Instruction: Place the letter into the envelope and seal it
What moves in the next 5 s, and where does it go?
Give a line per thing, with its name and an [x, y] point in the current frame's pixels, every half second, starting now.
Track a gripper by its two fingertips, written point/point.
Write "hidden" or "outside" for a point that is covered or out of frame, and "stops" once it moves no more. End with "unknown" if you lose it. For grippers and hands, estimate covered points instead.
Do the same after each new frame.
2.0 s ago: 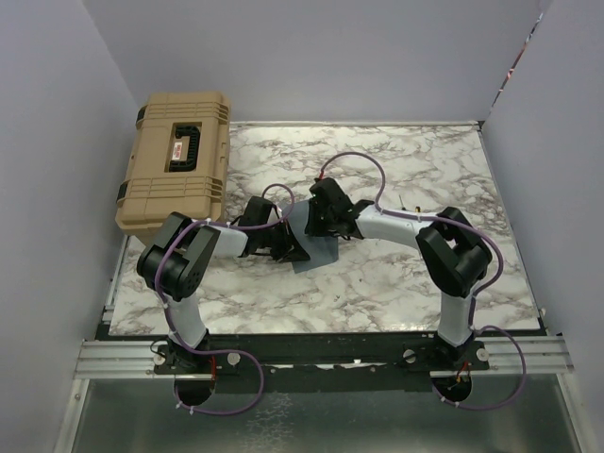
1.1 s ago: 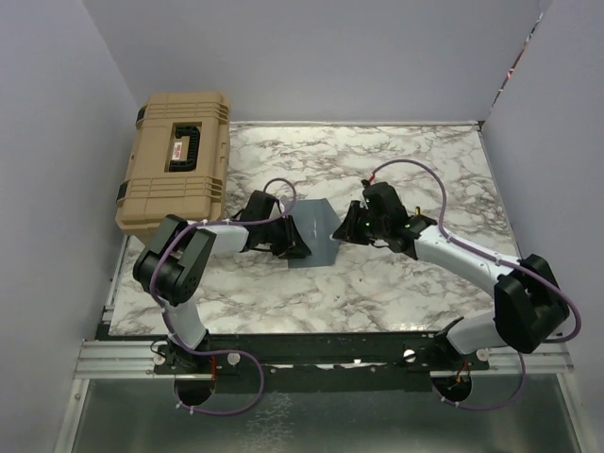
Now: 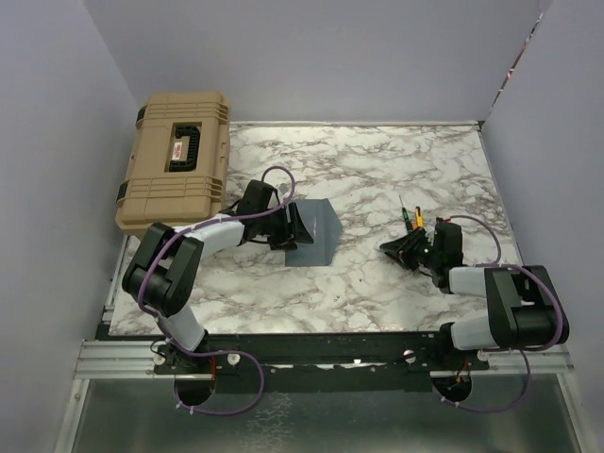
robot's left gripper: [298, 246]/[313, 241] [292, 247]/[309, 242] [297, 243]/[301, 242] [297, 248]/[297, 248] [297, 248]/[297, 248] [298, 248]/[298, 248] [301, 248]/[301, 248] [313, 214]/[313, 214] [317, 220]/[317, 219] [308, 225]/[309, 225] [307, 225]/[307, 225]
robot's right gripper: [384, 245]/[387, 250] [399, 239]/[412, 256] [398, 236]/[400, 238] [362, 244]/[363, 245] [344, 240]/[345, 240] [325, 240]/[326, 241] [315, 239]/[320, 240] [318, 239]/[323, 238] [324, 242]/[329, 241] [316, 230]/[320, 229] [309, 227]/[315, 224]

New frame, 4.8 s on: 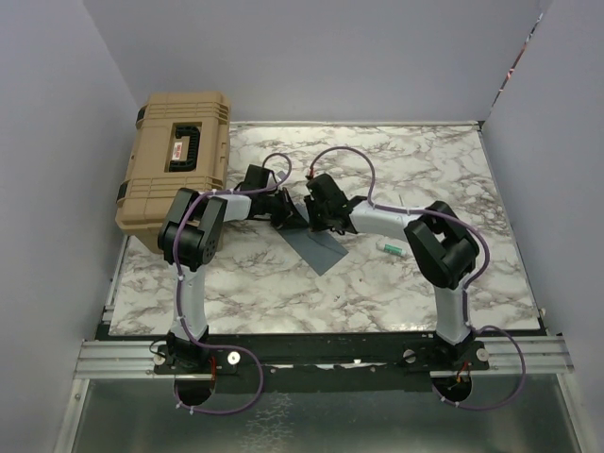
robot's right gripper: [309, 226]/[314, 224] [309, 229]/[318, 225] [307, 234]/[315, 229] [309, 239]/[313, 237] [312, 239]/[313, 239] [321, 242]/[321, 242] [338, 248]/[338, 248] [312, 230]/[313, 230] [305, 234]/[307, 233] [307, 237]/[307, 237] [312, 235]/[313, 235]

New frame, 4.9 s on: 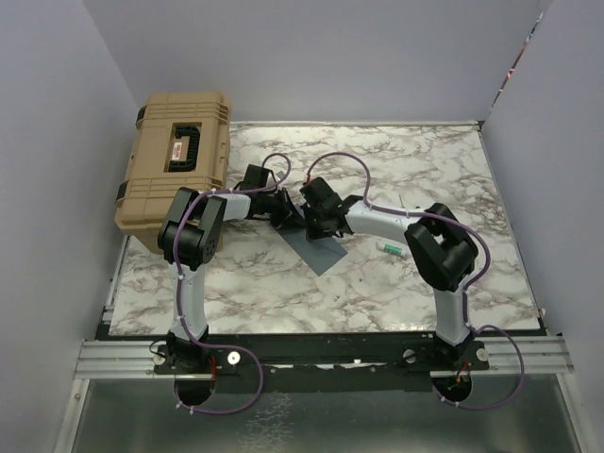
green and white glue stick: [392, 250] [392, 250] [392, 250] [392, 250] [392, 250] [391, 252] [389, 253] [376, 229] [365, 207] [361, 202] [354, 203]
robot's left gripper: [305, 225]/[305, 225] [305, 225]/[305, 225] [308, 225]/[314, 222] [291, 203]/[316, 201] [279, 203]/[307, 203] [276, 205]/[304, 205] [273, 208]/[302, 206] [284, 206]/[311, 204] [314, 187]/[333, 189] [328, 183]/[342, 191] [341, 189]/[348, 195]
robot's right gripper: [310, 236]/[311, 236] [328, 242]/[329, 241] [350, 232]/[367, 233] [383, 247]/[415, 247] [385, 249]/[407, 242] [386, 254]/[397, 249] [384, 260]/[393, 255] [380, 248]/[383, 247] [361, 210]/[364, 209] [357, 203]/[359, 203] [349, 209]/[350, 208]

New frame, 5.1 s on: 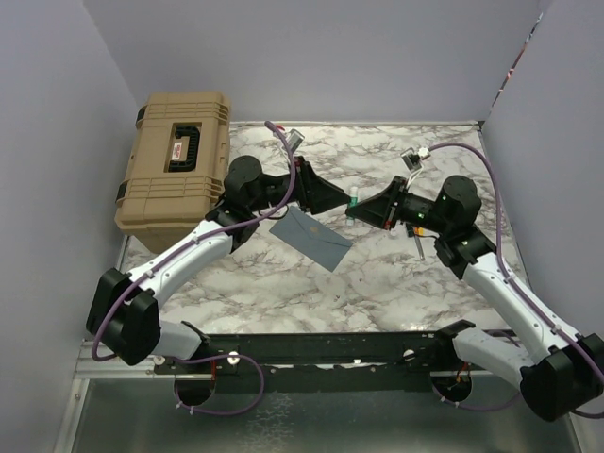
green and white glue stick: [352, 204] [351, 208] [349, 209] [349, 207] [349, 199] [349, 193] [348, 189] [344, 176] [343, 154] [347, 160] [349, 169]
robot's left gripper: [344, 191]/[351, 197] [352, 197]/[354, 198] [356, 198]/[357, 199] [356, 195]/[357, 196] [353, 199]/[357, 199] [354, 198]/[355, 198] [354, 189]/[355, 190] [351, 178]/[351, 179] [348, 152]/[349, 151] [353, 157]/[355, 156] [354, 172]/[355, 172]
robot's right gripper: [349, 209]/[349, 208] [346, 212]/[347, 211] [346, 215]/[349, 210] [347, 221]/[349, 218] [346, 216]/[347, 215] [347, 217]/[348, 213] [350, 207]/[348, 205] [344, 194]/[344, 193] [348, 166]/[349, 165] [338, 175]/[356, 168] [353, 194]/[360, 194]

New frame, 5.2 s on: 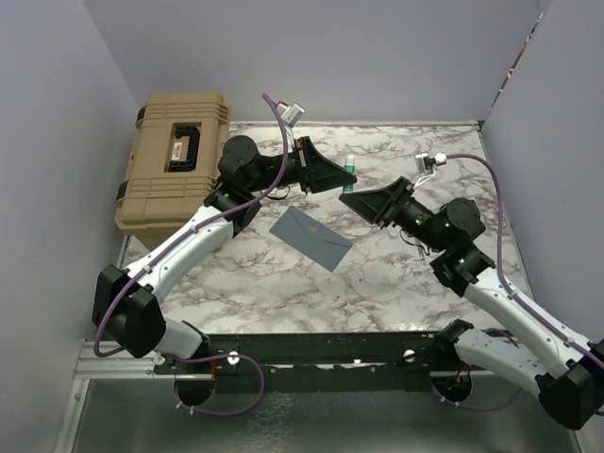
green and white glue stick: [349, 174] [347, 174] [335, 148] [330, 135] [335, 145] [336, 153] [339, 160] [337, 161] [331, 154] [325, 146] [321, 160]
robot's left gripper: [355, 175]/[355, 176] [354, 177]/[354, 177] [342, 148]/[343, 148] [335, 136]/[337, 134] [342, 145]/[343, 144] [343, 154]/[344, 154] [345, 161]/[346, 161] [344, 167]/[344, 167] [333, 142]/[334, 141] [330, 148]/[331, 147] [331, 168]/[333, 168]
robot's right gripper: [342, 194]/[345, 194] [340, 195]/[340, 194] [335, 164]/[336, 163] [337, 148]/[339, 147] [326, 168]/[345, 161] [339, 188]/[354, 189] [338, 185]/[344, 186] [329, 183]/[329, 183] [323, 157]/[325, 156] [327, 161]/[329, 160] [320, 178]/[322, 178]

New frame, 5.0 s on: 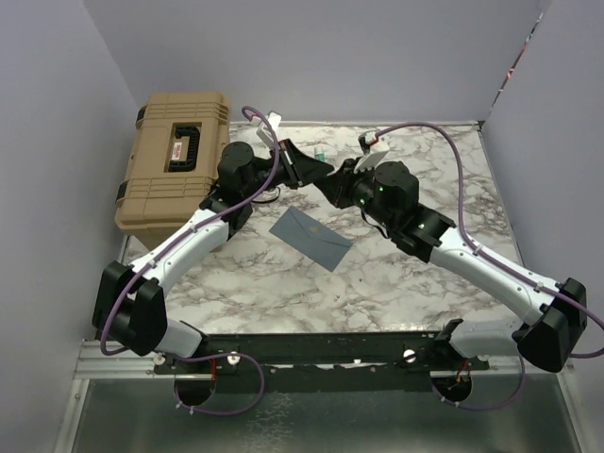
green and white glue stick: [321, 160] [315, 178] [309, 191] [308, 198] [306, 204] [307, 207] [309, 209] [313, 212] [316, 214] stops
small white glue cap: hidden hidden hidden hidden [394, 233] [388, 226] [372, 208] [350, 196] [333, 205] [326, 210] [326, 209]
robot's left gripper: [331, 168]/[333, 168] [322, 182]/[325, 184] [314, 205]/[316, 208] [313, 208]/[315, 211] [316, 209]/[317, 212] [316, 209]/[317, 212] [318, 211]/[319, 214] [322, 217]/[323, 220] [324, 219]/[325, 223] stops
robot's right gripper: [320, 178]/[322, 177] [325, 202]/[339, 200] [355, 215]/[376, 218] [383, 224]/[403, 229] [390, 232]/[405, 236] [395, 233]/[399, 234] [389, 217]/[390, 218] [354, 196]/[354, 196] [338, 205]/[339, 205] [332, 210]/[333, 210] [332, 207]/[332, 208]

